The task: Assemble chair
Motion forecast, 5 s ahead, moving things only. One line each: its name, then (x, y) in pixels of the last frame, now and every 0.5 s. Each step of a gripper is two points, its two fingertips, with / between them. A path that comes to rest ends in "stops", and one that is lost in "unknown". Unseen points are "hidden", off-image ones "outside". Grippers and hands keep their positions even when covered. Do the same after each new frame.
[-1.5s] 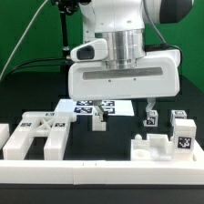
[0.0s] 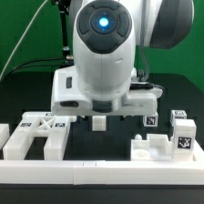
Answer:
white chair leg: (99, 120) (99, 120) (99, 120) (99, 120) (102, 111) (107, 101) (130, 94) (153, 90) (152, 98) (146, 109) (143, 118)
gripper: (88, 118)/(119, 117) (84, 118)/(113, 118) (85, 119)/(112, 119) (92, 119)/(105, 119) (94, 115)/(107, 115) (94, 99)/(108, 99) (133, 89)/(149, 90) (146, 87)/(162, 87) (142, 95)/(160, 95) (135, 104)/(153, 105) (135, 114)/(153, 115)

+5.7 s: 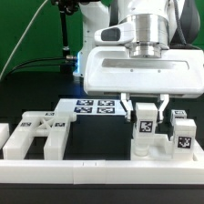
white chair leg: (145, 128) (142, 135) (140, 135) (140, 135) (138, 135) (137, 135) (139, 136) (141, 136) (144, 137) (145, 137) (146, 138)
gripper: (136, 121)/(153, 122) (132, 128)/(149, 129) (130, 129)/(153, 130) (122, 128)/(161, 130) (105, 123)/(145, 123) (116, 127)/(156, 125) (124, 129)/(158, 129) (135, 129)/(151, 130) (138, 128)/(144, 132) (140, 127)/(156, 133) (133, 132)/(170, 132)

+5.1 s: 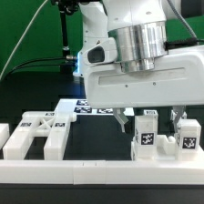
white chair leg: (146, 138) (143, 138) (138, 138) (142, 138) (146, 139) (146, 139) (146, 139) (145, 139) (145, 140) stops
gripper: (131, 133)/(170, 132) (121, 134)/(153, 131) (130, 133)/(147, 133) (143, 131)/(150, 135) (146, 129)/(157, 135) (127, 131)/(160, 134) (125, 133)/(165, 134) (136, 133)/(153, 135) (142, 131)/(147, 136) (139, 129)/(156, 138) (127, 133)/(164, 138)

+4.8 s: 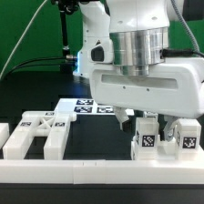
gripper: (129, 132)/(163, 139) (126, 135)/(166, 135) (135, 135)/(158, 136) (140, 131)/(152, 136) (144, 132)/(149, 138) (132, 131)/(165, 138) (124, 135)/(165, 135) (135, 134)/(155, 136) (139, 132)/(151, 137) (148, 130)/(151, 136) (145, 130)/(145, 137)

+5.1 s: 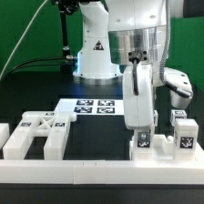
gripper: (146, 130)/(145, 137) (145, 97)/(151, 108) (145, 100)/(150, 111) (140, 98)/(163, 105) (130, 101)/(163, 104) (115, 119)/(151, 120) (108, 128)/(145, 129) (110, 147)/(147, 148) (116, 150)/(145, 151) (128, 151)/(133, 151) (130, 151)/(131, 151)

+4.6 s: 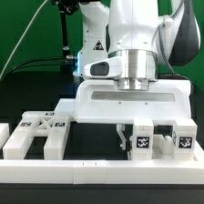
white chair leg: (142, 141) (142, 141) (124, 136) (115, 120) (114, 122) (106, 128) (98, 135) (99, 140) (99, 145) (100, 149) (100, 149)
white chair seat: (160, 150) (160, 150) (142, 147) (133, 126) (133, 120) (125, 123) (118, 125) (119, 129) (119, 134) (120, 137) (120, 137)
white chair leg: (184, 141) (184, 141) (164, 137) (155, 121) (153, 122) (145, 129) (137, 136) (138, 141) (138, 146) (139, 150) (139, 150)
gripper: (130, 151)/(131, 151) (130, 151)/(131, 151) (109, 141)/(110, 142) (106, 117)/(107, 117) (103, 109)/(105, 109) (87, 110)/(89, 110) (90, 122)/(92, 122) (89, 129)/(91, 129) (94, 132)/(95, 132) (84, 133)/(103, 134) (76, 133)/(110, 134)

